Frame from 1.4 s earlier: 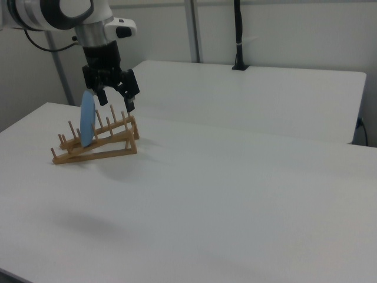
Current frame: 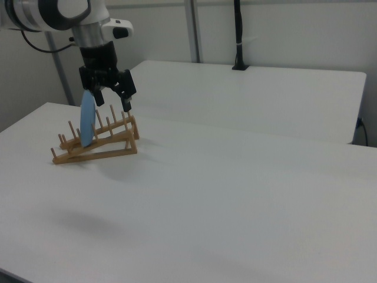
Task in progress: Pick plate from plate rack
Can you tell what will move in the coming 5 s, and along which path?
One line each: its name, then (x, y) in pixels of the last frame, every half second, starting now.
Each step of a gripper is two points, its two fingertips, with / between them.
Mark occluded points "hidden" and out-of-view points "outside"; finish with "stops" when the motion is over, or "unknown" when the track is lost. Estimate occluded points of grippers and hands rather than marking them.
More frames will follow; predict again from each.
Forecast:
gripper: (128, 110)/(103, 106) (122, 106)/(97, 104) (106, 106)/(86, 106) (89, 112)/(75, 113) (89, 117)/(82, 118) (82, 114)/(75, 115) (84, 110)/(79, 111) (86, 111)/(82, 112) (90, 115)/(87, 116) (89, 114)/(84, 115) (88, 113)/(84, 114)

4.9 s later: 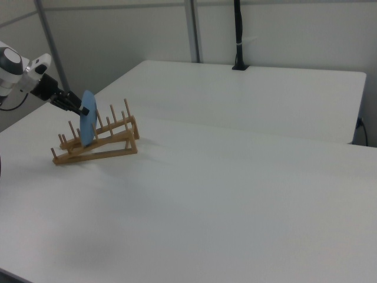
blue plate: (88, 118) (88, 118) (87, 117) (88, 106) (92, 97) (100, 113) (108, 130) (98, 175) (95, 208) (97, 220) (97, 220)
gripper: (88, 113)/(84, 114) (87, 113)/(84, 114) (87, 113)/(86, 113) (87, 106)/(87, 106) (94, 89)/(93, 89) (113, 88)/(112, 88) (131, 115)/(129, 116) (126, 164)/(123, 164) (130, 200)/(128, 200) (138, 202)/(126, 203) (149, 157)/(120, 158)

